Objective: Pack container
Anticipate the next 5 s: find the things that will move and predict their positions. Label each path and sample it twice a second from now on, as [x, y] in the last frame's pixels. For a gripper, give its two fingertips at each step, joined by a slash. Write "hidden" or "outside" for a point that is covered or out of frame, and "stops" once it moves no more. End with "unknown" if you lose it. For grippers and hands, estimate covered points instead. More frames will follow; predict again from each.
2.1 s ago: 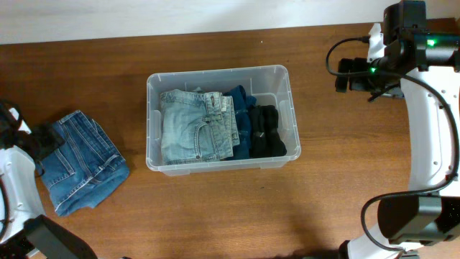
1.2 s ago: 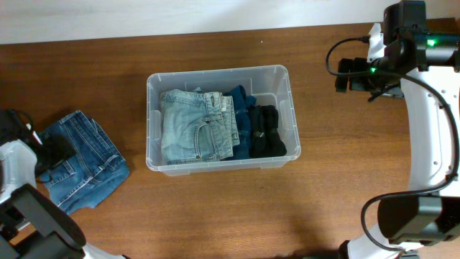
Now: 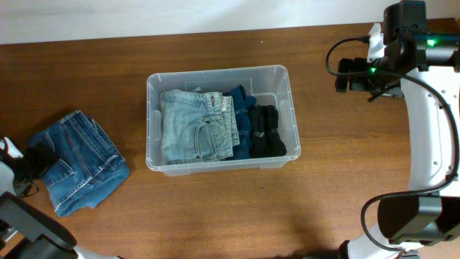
folded dark blue jeans: [80, 163] [80, 163] [80, 163] [80, 163] [81, 163] [78, 160] [63, 146] [72, 103] [141, 55] [234, 55] [267, 78]
robot's left gripper: [32, 182]/[57, 155] [35, 177]/[58, 151] [31, 180]/[54, 154] [44, 179]/[68, 155] [56, 172]/[68, 160] [60, 167]/[62, 164] [40, 144]/[44, 139] [37, 96]/[42, 91] [121, 46]/[129, 43] [222, 49]/[229, 45] [253, 66]/[260, 62]

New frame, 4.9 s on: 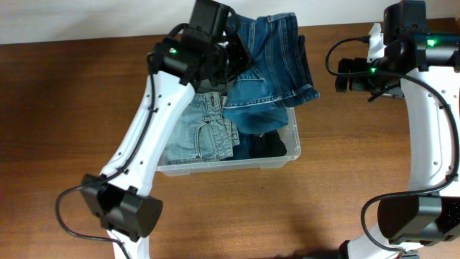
folded dark blue jeans: [267, 72] [268, 94] [260, 105] [253, 112] [248, 114] stops
robot's left gripper: [249, 63]/[256, 58] [254, 83]/[261, 79] [242, 95]/[249, 91] [223, 103]/[249, 91] [203, 79]/[241, 80] [226, 64]/[226, 64] [224, 90]/[224, 90] [227, 79]/[227, 79] [246, 62]/[246, 62] [249, 81]/[249, 81] [227, 92]/[227, 92]

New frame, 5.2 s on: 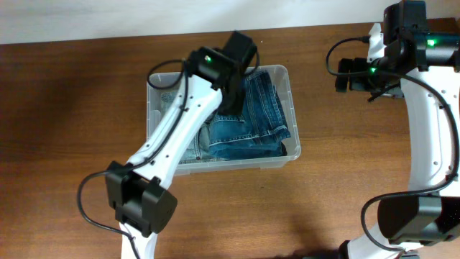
robot's left gripper: [224, 108]/[224, 108] [219, 128]/[219, 128] [239, 120]/[239, 120] [246, 133]/[246, 133] [234, 88]/[234, 88] [223, 92]/[223, 92] [179, 64]/[179, 64] [64, 88]/[103, 72] [54, 92]/[93, 73] stops

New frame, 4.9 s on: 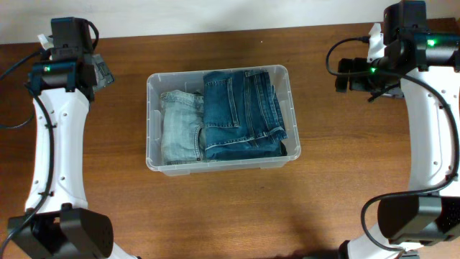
robot's right gripper: [337, 84]/[375, 89] [335, 82]/[375, 87] [340, 104]/[390, 98] [389, 197]/[448, 183] [351, 191]/[399, 179] [323, 151]/[365, 140] [314, 152]/[352, 142] [315, 152]/[352, 145] [313, 157]/[349, 152] stops

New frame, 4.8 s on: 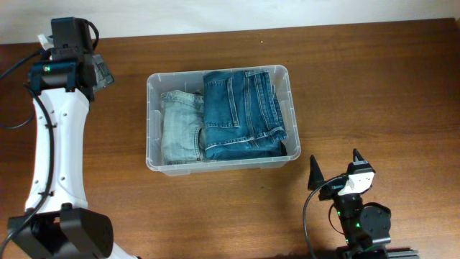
robot's left gripper: [54, 92]/[93, 74] [50, 91]/[90, 72] [6, 109]/[55, 79] [45, 209]/[90, 181] [104, 182]/[137, 168] [109, 171]/[145, 165] [109, 170]/[150, 169] stops

